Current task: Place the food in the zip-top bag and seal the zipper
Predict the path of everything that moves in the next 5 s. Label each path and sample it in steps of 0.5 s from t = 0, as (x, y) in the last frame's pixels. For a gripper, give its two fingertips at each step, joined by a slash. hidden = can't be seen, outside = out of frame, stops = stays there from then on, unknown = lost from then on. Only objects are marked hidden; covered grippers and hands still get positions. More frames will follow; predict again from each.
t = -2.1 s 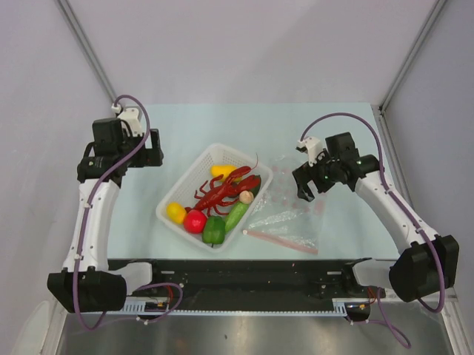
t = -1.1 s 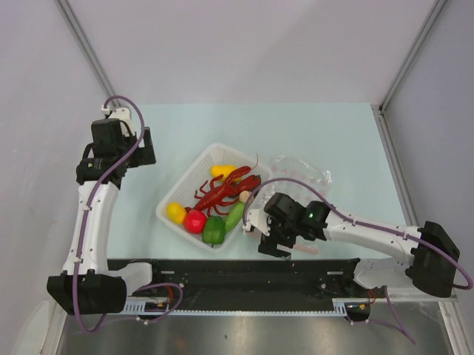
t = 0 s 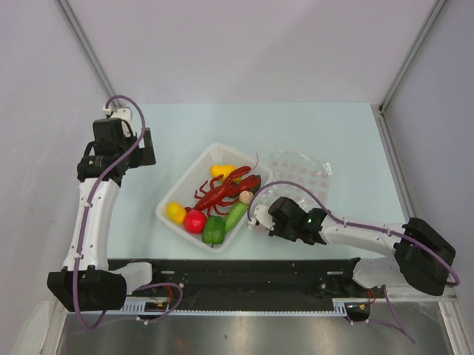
clear zip-top bag: (293, 197) (300, 181) (300, 178) (307, 185) (311, 184) (311, 184) (310, 183) (305, 180) (296, 175) (291, 180) (292, 181)
red toy lobster: (222, 192) (222, 192) (222, 192) (222, 192) (222, 192) (222, 192) (221, 189) (221, 175) (227, 139) (241, 116) (266, 133)
robot's left gripper: (122, 158)/(151, 155) (138, 139)/(165, 145) (191, 133)/(210, 149) (234, 154)/(243, 166) (237, 161)/(245, 172) (237, 167)/(244, 177) (236, 167)/(240, 173) (233, 147)/(238, 153) (231, 106)/(238, 113) (231, 68)/(239, 77) (266, 88)/(271, 98)
robot's right gripper: (285, 229)/(285, 229) (300, 186)/(300, 186) (302, 175)/(302, 175) (299, 177)/(299, 177) (301, 176)/(301, 176) (301, 175)/(301, 175) (301, 174)/(301, 174) (300, 169)/(300, 169) (296, 163)/(296, 163) (288, 169)/(288, 169) (284, 164)/(284, 164)

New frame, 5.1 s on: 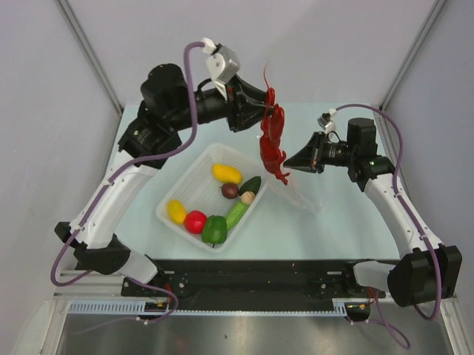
clear zip-top bag: (293, 181) (291, 187) (287, 189) (283, 184) (288, 193) (292, 199) (289, 192) (290, 191) (294, 202) (299, 212) (301, 202)
red toy lobster: (273, 138) (276, 158) (279, 171) (281, 177) (283, 196) (286, 212) (286, 206) (289, 208) (293, 215) (296, 221) (298, 213)
robot's left gripper: (272, 97)/(277, 107) (273, 121)/(278, 131) (285, 151)/(287, 163) (287, 158)/(289, 170) (283, 159)/(284, 189) (269, 170)/(266, 193) (265, 192)/(258, 210) (280, 189)/(280, 189) (301, 201)/(299, 205) (294, 184)/(294, 184) (295, 192)/(295, 192)
robot's right gripper: (284, 164)/(284, 164) (282, 164)/(282, 164) (282, 166)/(282, 166) (284, 168)/(284, 168) (286, 169)/(286, 169) (288, 168)/(288, 168) (288, 168)/(288, 168) (294, 165)/(294, 165) (301, 173)/(301, 173) (304, 168)/(304, 168) (299, 175)/(299, 175)

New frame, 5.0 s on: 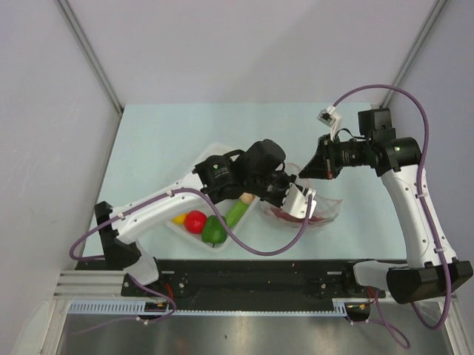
clear zip-top bag: (301, 202) (307, 188) (298, 187) (292, 184) (290, 183) (290, 183) (290, 183) (291, 183) (292, 185) (291, 188) (290, 189)
red toy lobster: (298, 213) (302, 202) (295, 196) (292, 190) (290, 189) (290, 189) (290, 189) (290, 188) (290, 191) (288, 196) (288, 197)
yellow toy fruit: hidden hidden (227, 174) (227, 174) (227, 174) (228, 174) (230, 176) (239, 160) (264, 159) (283, 175) (286, 177)
robot's left gripper: (295, 192)/(295, 192) (289, 194)/(289, 194) (243, 146)/(251, 176) (218, 175)/(226, 196) (224, 176)/(228, 196) (232, 159)/(228, 178) (230, 170)/(224, 183) (224, 153)/(222, 168) (274, 154)/(269, 175) (288, 160)/(276, 186) (233, 147)/(235, 178)
robot's right gripper: (300, 174)/(300, 174) (307, 166)/(307, 166) (307, 163)/(307, 163) (299, 160)/(299, 160) (298, 160)/(298, 160) (297, 162)/(297, 162) (297, 162)/(297, 162) (297, 160)/(297, 160) (294, 159)/(294, 159) (293, 163)/(293, 163) (295, 165)/(295, 165)

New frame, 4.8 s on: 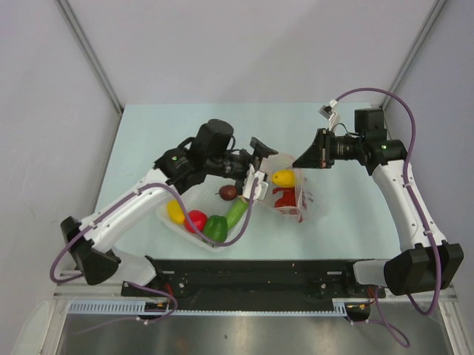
green bell pepper: (215, 230) (215, 230) (215, 230) (214, 231) (218, 221) (242, 175) (272, 171) (284, 182) stops
red apple: (196, 221) (196, 221) (196, 221) (195, 221) (197, 218) (203, 207) (205, 198) (203, 195) (203, 195) (203, 195) (213, 176)
yellow toy fruit: (176, 212) (176, 212) (176, 212) (176, 212) (177, 212) (191, 219) (203, 226) (209, 227) stops
robot's left gripper: (277, 154)/(267, 183) (220, 172)/(224, 196) (217, 203)/(221, 223) (214, 218)/(225, 229) (217, 216)/(224, 222) (231, 147)/(240, 159) (269, 156)/(277, 171) (240, 145)/(256, 166) (206, 167)/(219, 188) (203, 181)/(210, 202) (208, 177)/(212, 191)

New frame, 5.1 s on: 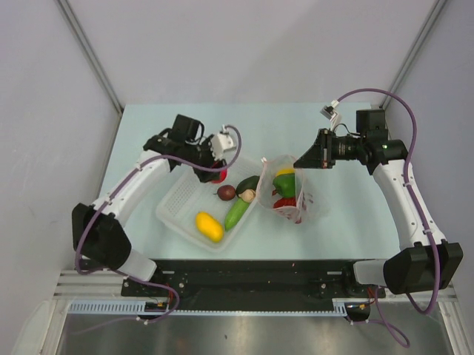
red apple: (216, 172) (265, 156) (289, 191) (294, 199) stops
dark green avocado: (248, 185) (248, 185) (248, 185) (248, 185) (247, 185) (238, 173) (237, 165) (266, 183) (274, 191) stops
robot's left gripper: (215, 163)/(220, 178) (263, 145)/(268, 165) (265, 153)/(273, 180) (226, 156)/(239, 172) (239, 172)/(249, 186) (240, 181)/(247, 190) (224, 137)/(232, 149) (278, 161)/(283, 180) (230, 142)/(246, 164) (209, 187)/(222, 202) (223, 207)/(234, 221)

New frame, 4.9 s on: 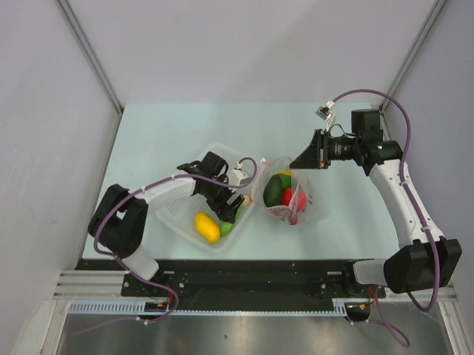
clear zip-top bag: (287, 192) (287, 192) (287, 192) (288, 191) (288, 191) (287, 197) (291, 200) (295, 203) (282, 214) (289, 216) (293, 216)
red toy lobster: (287, 206) (287, 206) (286, 206) (285, 205) (284, 206) (284, 212) (292, 215) (301, 216) (286, 230) (296, 230) (303, 230)
yellow toy fruit: (286, 177) (286, 177) (286, 177) (286, 176) (285, 176) (284, 181) (284, 183) hidden (280, 197) (270, 204) (264, 208)
green bell pepper: (281, 185) (281, 185) (281, 185) (281, 183) (281, 183) (280, 189) (279, 192) hidden (281, 203) (281, 207) (281, 209)
red apple: (294, 200) (294, 200) (294, 199) (292, 198) (292, 199) (292, 204) (299, 207) (306, 209) (291, 219) (296, 215) (299, 212)
dark green avocado: (273, 191) (273, 192) (272, 191) (271, 190) (270, 190) (269, 195) (268, 197) hidden (271, 219) (273, 223) (275, 226)
light green gourd: (230, 219) (229, 195) (242, 146) (274, 165) (277, 185) (278, 194) (287, 200) (298, 206) (281, 221) (291, 223) (298, 223)
beige garlic bulb: (245, 200) (249, 190) (251, 187) (251, 187) (251, 187) (251, 187) (251, 187) hidden (251, 187) stops
robot's left gripper: (223, 206)/(234, 221) (222, 196)/(229, 202) (241, 147)/(248, 156) (271, 169)/(280, 173) (247, 170)/(264, 187) (254, 182)/(245, 212) (271, 205)/(271, 205) (301, 197)/(301, 197) (252, 155)/(259, 180) (247, 175)/(246, 204) (267, 204)/(266, 227)
robot's right gripper: (290, 166)/(290, 166) (291, 167)/(291, 167) (290, 166)/(290, 166) (288, 161)/(288, 161) (289, 160)/(289, 160) (287, 168)/(287, 168) (290, 173)/(290, 173) (288, 185)/(288, 185) stops

